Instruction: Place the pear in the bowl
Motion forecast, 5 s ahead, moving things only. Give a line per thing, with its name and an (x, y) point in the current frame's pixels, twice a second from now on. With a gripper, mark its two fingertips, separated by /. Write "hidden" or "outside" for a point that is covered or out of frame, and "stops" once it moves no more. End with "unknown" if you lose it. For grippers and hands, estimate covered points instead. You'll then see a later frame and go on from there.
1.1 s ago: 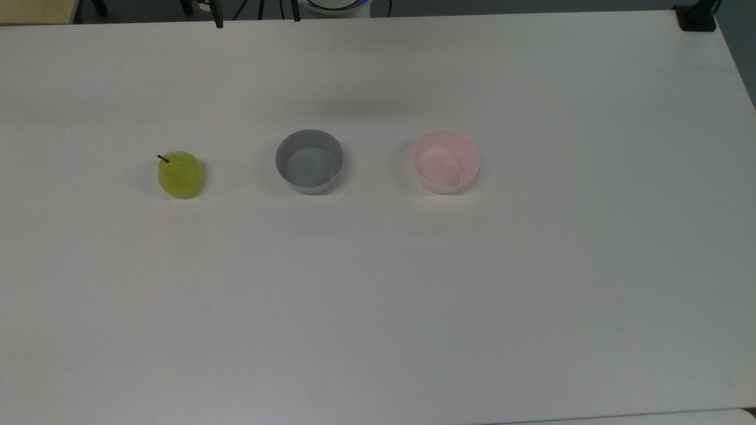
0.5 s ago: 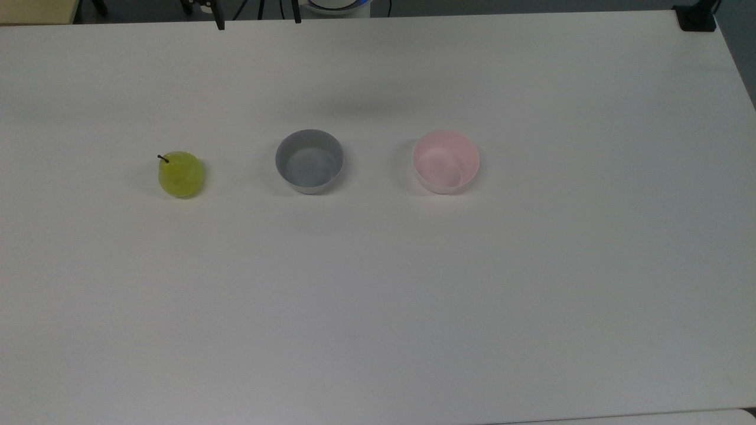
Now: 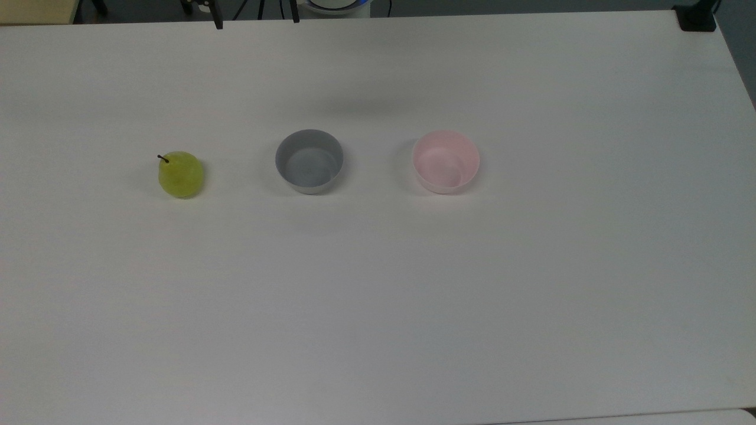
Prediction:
green pear: (181, 175) (181, 175) (181, 175) (181, 175) (181, 175) (181, 175) (181, 175) (181, 172) (181, 133) (182, 70) (219, 30)
black robot gripper: (220, 28)/(297, 21) (200, 29)/(276, 16) (156, 40)/(231, 26) (126, 70)/(200, 60) (113, 114)/(182, 112) (120, 147)/(182, 150) (136, 167)/(194, 171) (154, 174)/(195, 176) (155, 136)/(197, 137) (155, 73)/(201, 73) (190, 34)/(239, 31)

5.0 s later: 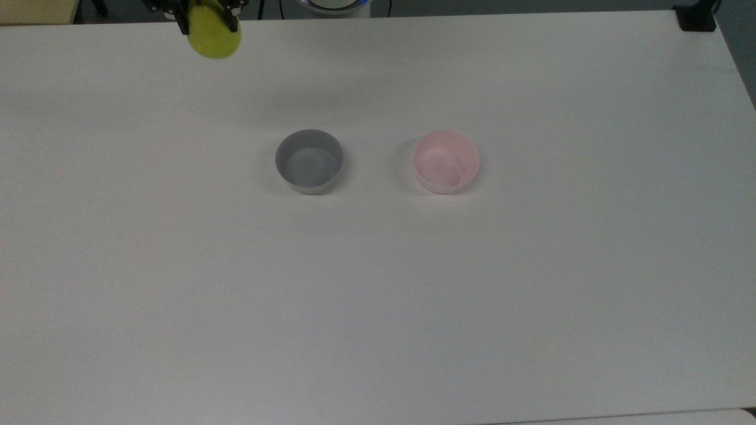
green pear: (214, 29) (300, 39) (401, 75) (442, 132) (447, 149) (445, 154) (441, 159) stops
black robot gripper: (185, 33)/(234, 31) (272, 43)/(322, 39) (378, 80)/(424, 73) (423, 137)/(464, 130) (429, 155)/(468, 148) (427, 161)/(464, 154) (416, 160)/(469, 153) (402, 144)/(461, 139) (352, 91)/(418, 93) (271, 34)/(342, 40) (227, 22)/(301, 19)

